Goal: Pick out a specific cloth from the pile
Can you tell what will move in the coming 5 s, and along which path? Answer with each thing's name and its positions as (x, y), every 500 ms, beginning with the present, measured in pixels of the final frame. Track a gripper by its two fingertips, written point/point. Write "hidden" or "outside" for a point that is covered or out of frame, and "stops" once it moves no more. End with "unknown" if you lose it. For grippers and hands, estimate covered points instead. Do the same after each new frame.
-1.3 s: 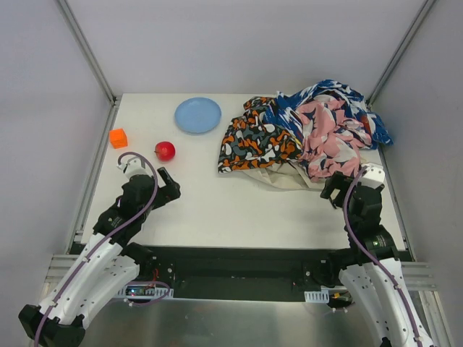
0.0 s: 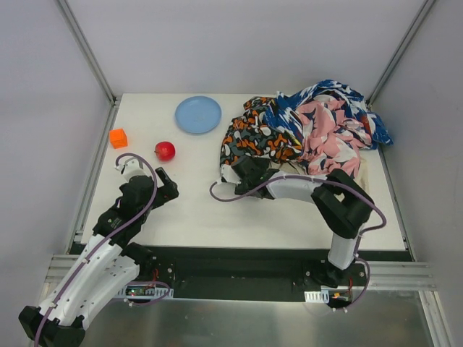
black cloth: hidden hidden hidden (281, 134) (284, 135) (284, 136) (264, 144) (225, 160) (207, 184) (204, 198) (203, 204)
orange camouflage cloth: (259, 135) (276, 114) (296, 91) (306, 77) (305, 78) (304, 79) (302, 81) (301, 83) (299, 88) (304, 92) (309, 95)
beige cloth: (313, 166) (315, 154) (314, 138) (316, 126) (321, 126) (321, 126) (321, 127) (319, 130) (317, 142) (312, 147) (309, 149)
pink and navy floral cloth: (330, 137) (336, 135) (344, 132) (351, 132) (353, 134) (353, 134) (353, 136) (353, 138) (352, 138) (353, 134) (353, 131)
blue and white patterned cloth: (329, 113) (342, 115) (359, 119) (370, 121) (371, 121) (371, 121) (364, 111) (358, 106) (351, 103) stops
left gripper: (177, 193)/(161, 168) (196, 177)/(181, 152) (219, 157)/(205, 132) (256, 140)/(246, 116) (280, 135)/(274, 117) (281, 138)/(278, 131) (269, 135)/(267, 132) (237, 127)/(235, 123) (221, 152)/(219, 149) (216, 178)/(210, 161) (197, 183)/(182, 153)
right gripper: (253, 156)/(260, 159) (270, 127)/(275, 130) (301, 101)/(305, 104) (332, 87)/(336, 90) (340, 101)/(344, 104) (340, 108)/(344, 111) (341, 110)/(345, 112) (341, 113)/(346, 116) (330, 106)/(342, 111) (327, 137)/(343, 144) (328, 180)/(344, 190)

